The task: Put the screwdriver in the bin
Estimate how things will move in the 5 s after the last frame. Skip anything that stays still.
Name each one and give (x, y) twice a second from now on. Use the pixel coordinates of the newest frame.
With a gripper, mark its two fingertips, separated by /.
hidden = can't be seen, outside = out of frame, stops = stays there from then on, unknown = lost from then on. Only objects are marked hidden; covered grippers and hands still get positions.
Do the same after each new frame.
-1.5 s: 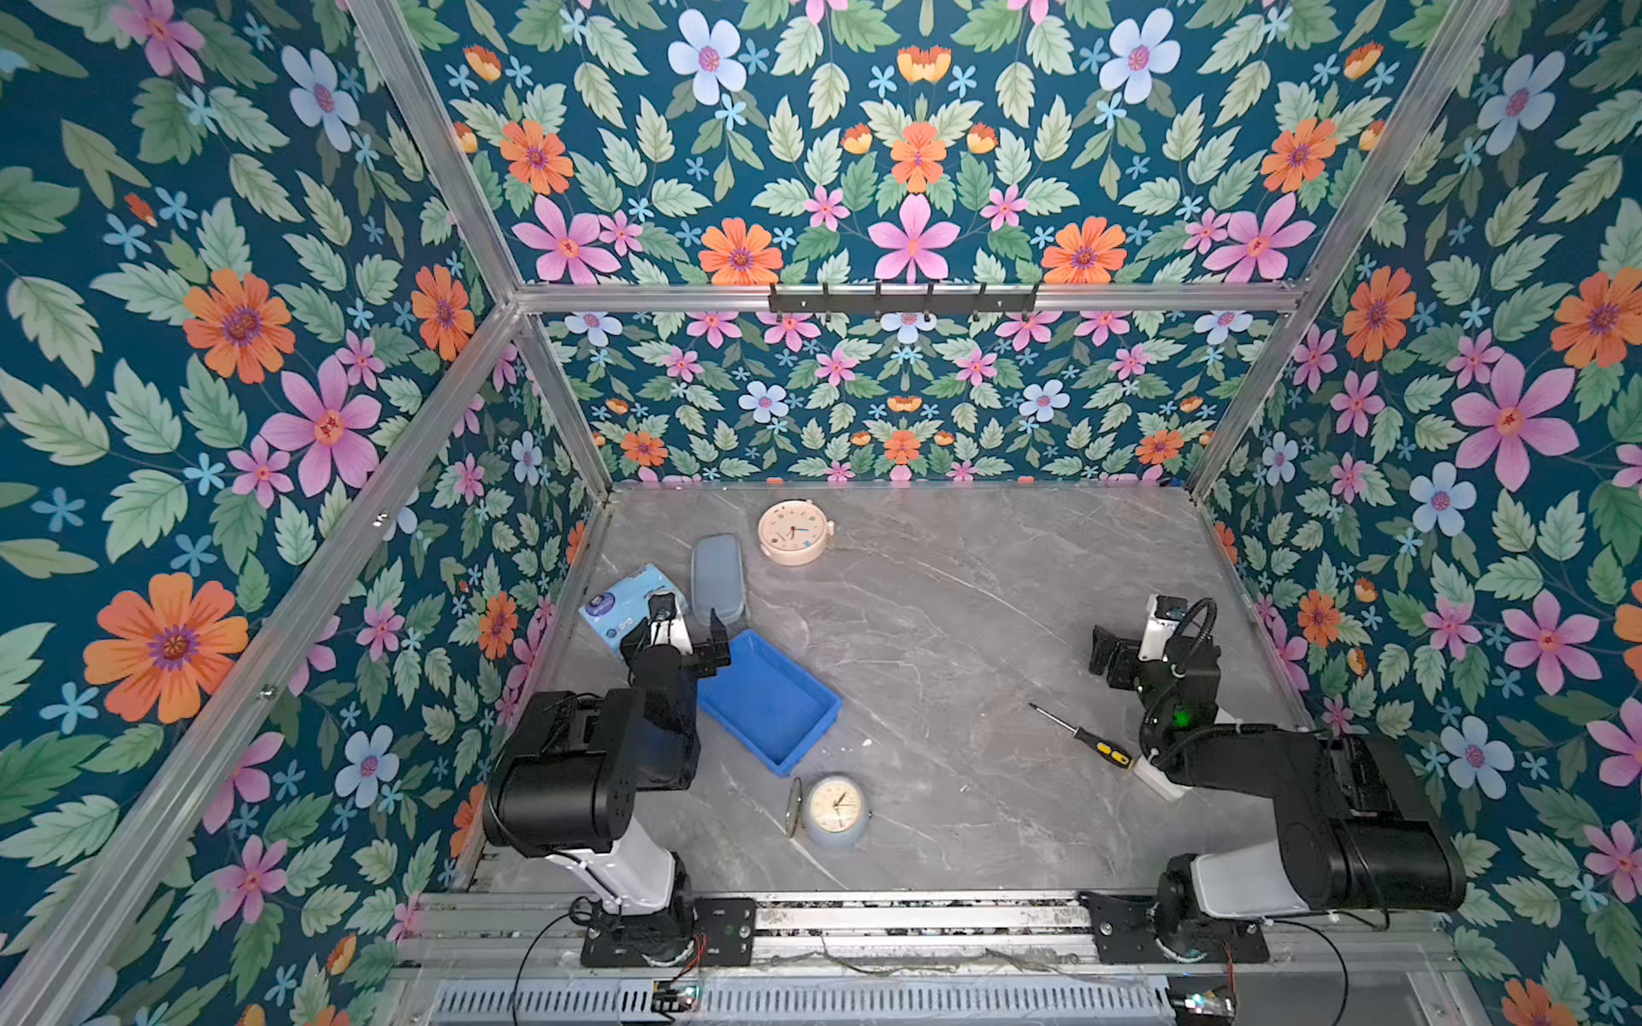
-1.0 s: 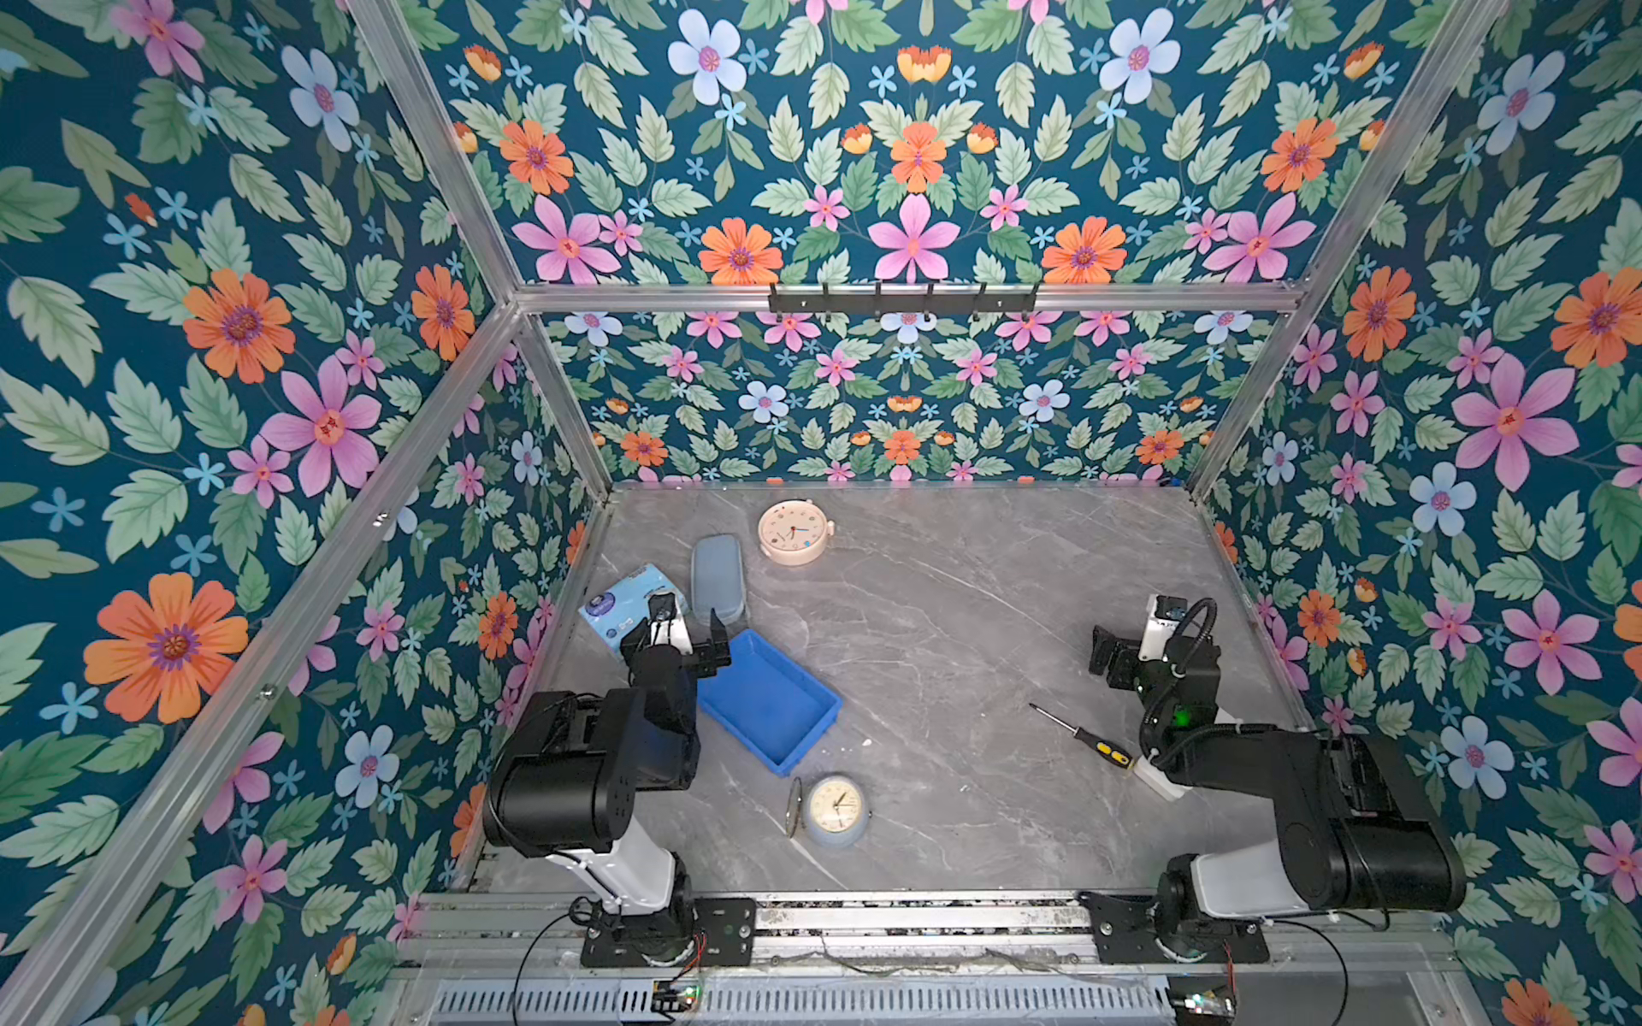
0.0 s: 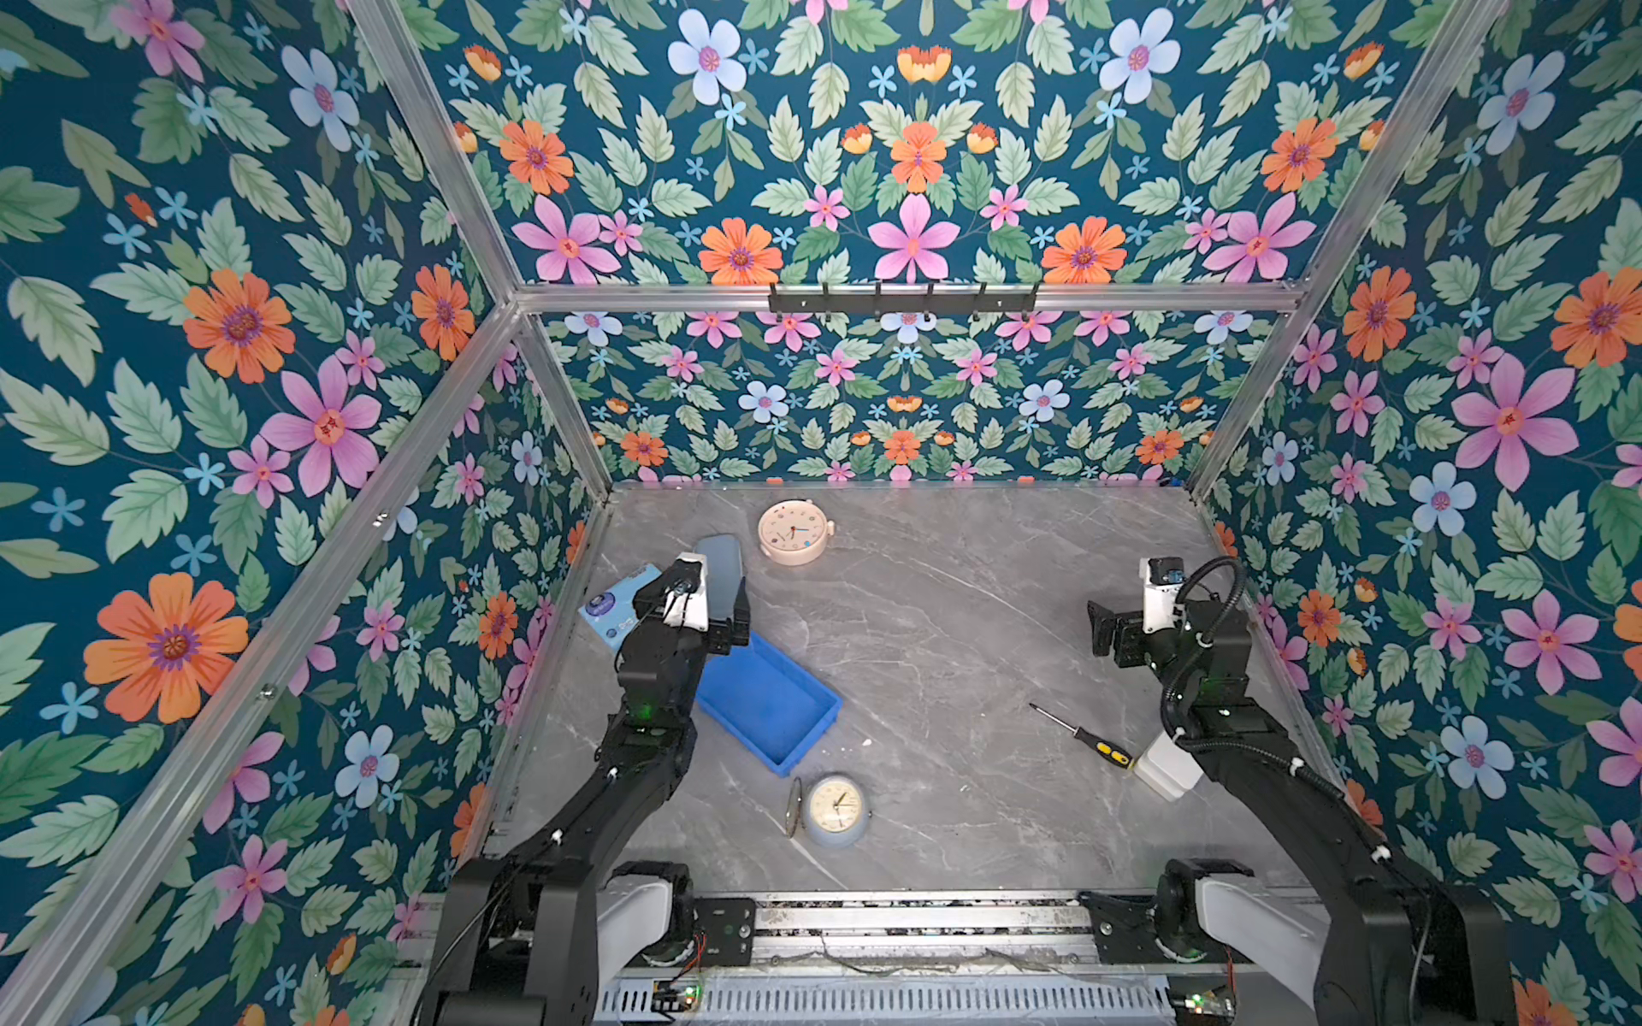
black and yellow screwdriver: (1083, 736) (1083, 736) (1083, 736) (1083, 736) (1083, 736) (1083, 736) (1090, 746) (1090, 746) (1090, 746) (1082, 715) (1075, 683)
robot's left gripper: (675, 571)/(744, 581) (796, 602)/(851, 650) (893, 664)/(924, 731) (908, 665)/(938, 734) (898, 671)/(931, 737) stops
robot's right gripper: (1090, 604)/(1156, 597) (1064, 663)/(1120, 625) (1059, 737)/(1100, 691) (1070, 752)/(1095, 727) (1069, 743)/(1086, 727) (1073, 732)/(1075, 729) (1076, 725)/(1077, 723) (1074, 722)/(1105, 705) (1076, 748)/(1102, 734) (1081, 747)/(1088, 743) (1072, 699)/(1079, 695)

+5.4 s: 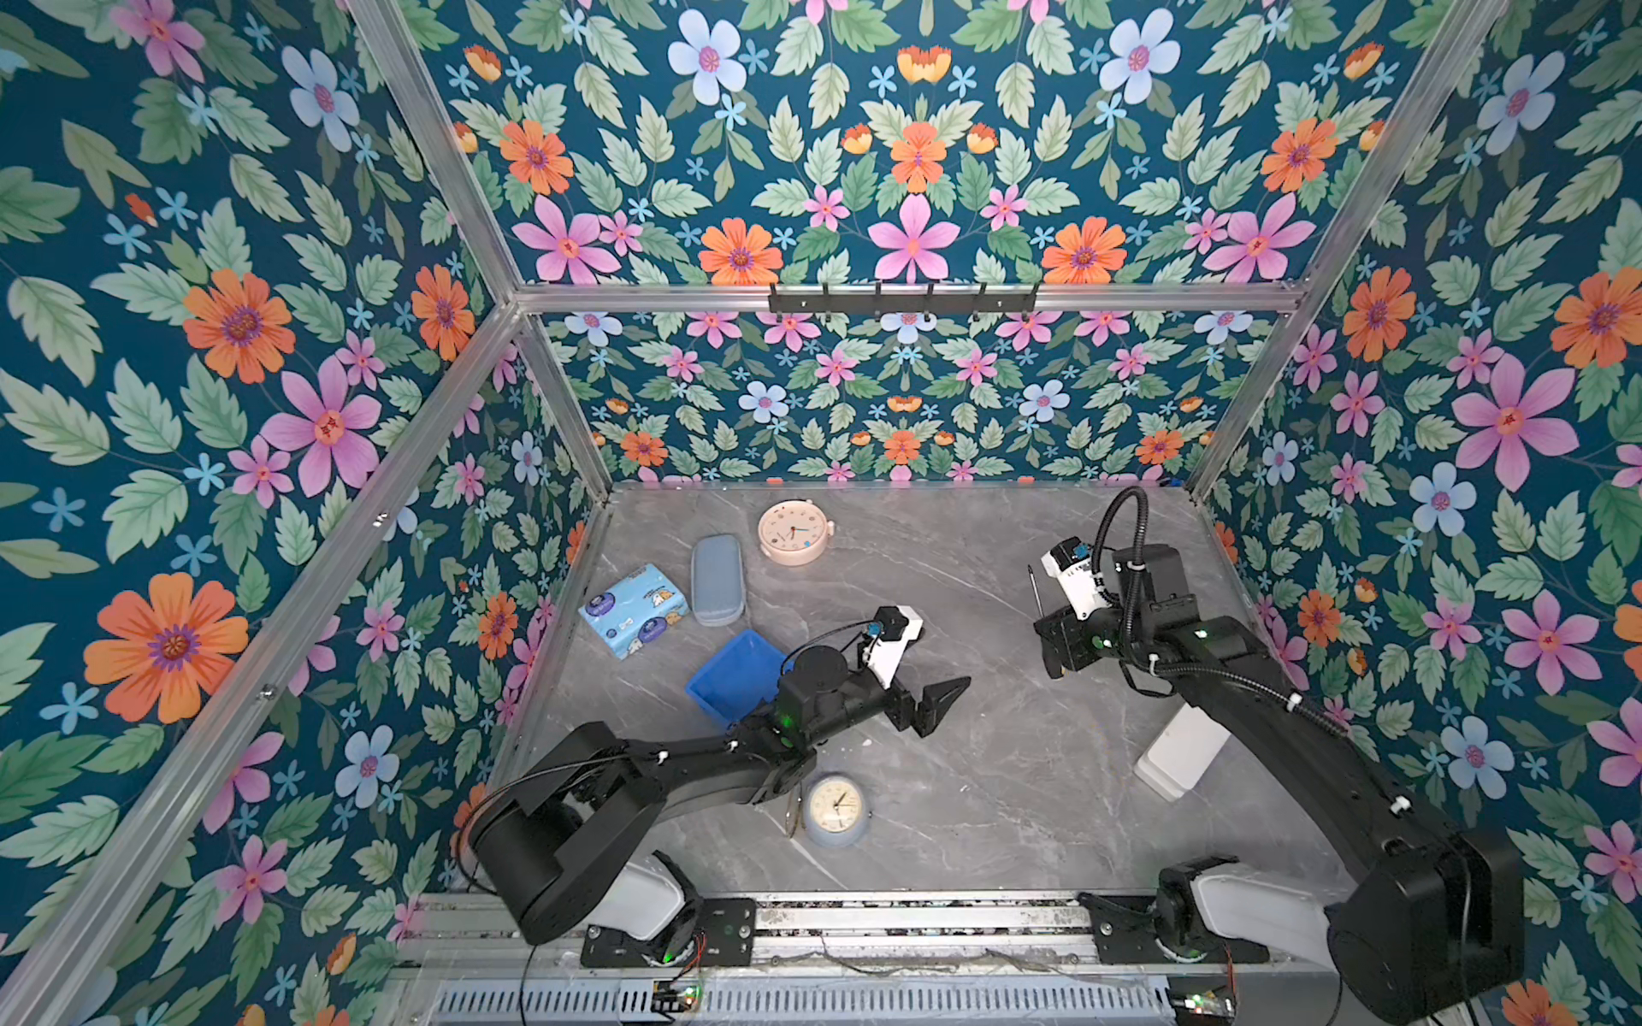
black and yellow screwdriver: (1044, 626) (1023, 613) (1004, 602) (997, 599) (990, 598) (973, 596) (927, 589) (823, 616) hidden hidden hidden
robot's left gripper: (923, 632)/(967, 678) (962, 616)/(993, 655) (983, 613)/(1006, 644) (989, 614)/(1008, 641) (997, 619)/(1006, 633) (991, 615)/(998, 625) (938, 602)/(949, 609) (830, 637)/(844, 638) (773, 698)/(787, 694) (771, 717)/(785, 713) (772, 720)/(786, 716)
robot's right gripper: (1037, 627)/(1044, 623) (1007, 601)/(1012, 597) (997, 603)/(1001, 598) (994, 601)/(999, 595) (982, 598)/(986, 593) (977, 597)/(986, 586) (957, 618)/(983, 575) (899, 656)/(922, 597) (870, 684)/(891, 619) stops

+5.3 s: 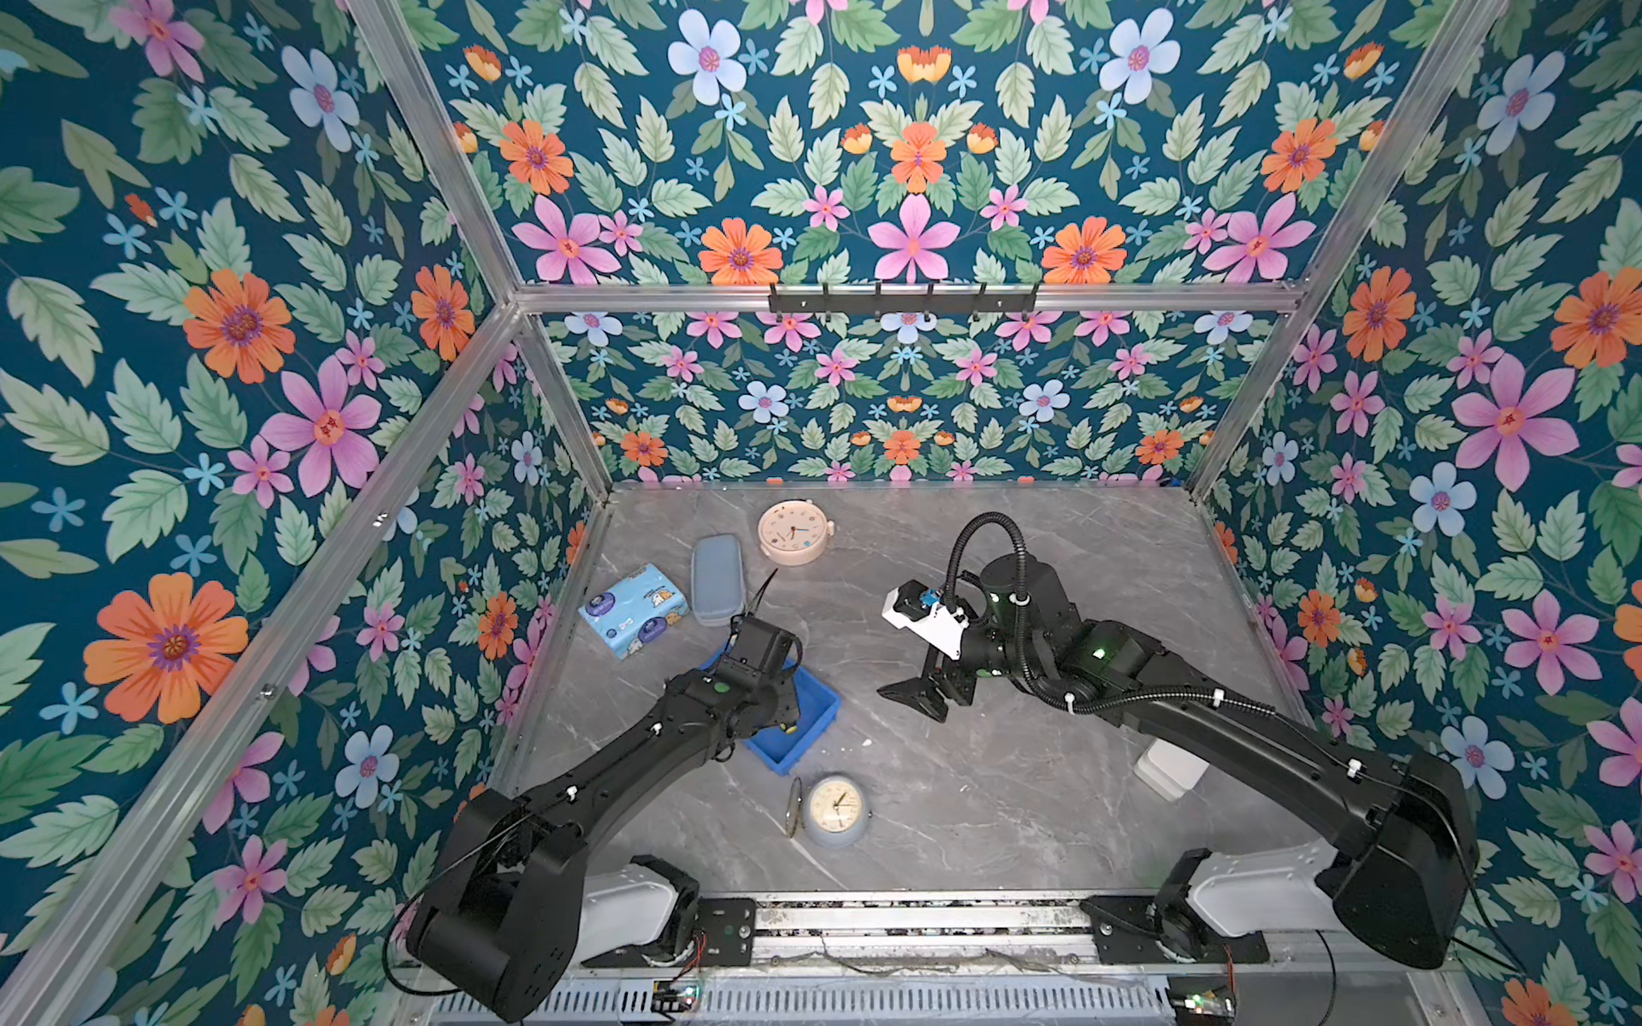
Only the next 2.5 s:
robot's left gripper: (760, 705)/(789, 698) (742, 633)/(806, 633) (712, 612)/(777, 624) (655, 634)/(721, 633) (643, 621)/(707, 612) (645, 621)/(709, 613)
robot's right gripper: (881, 689)/(902, 620) (945, 629)/(988, 579) (1065, 637)/(1129, 625) (1091, 652)/(1154, 653) (1089, 628)/(1150, 632) (1088, 630)/(1147, 634)

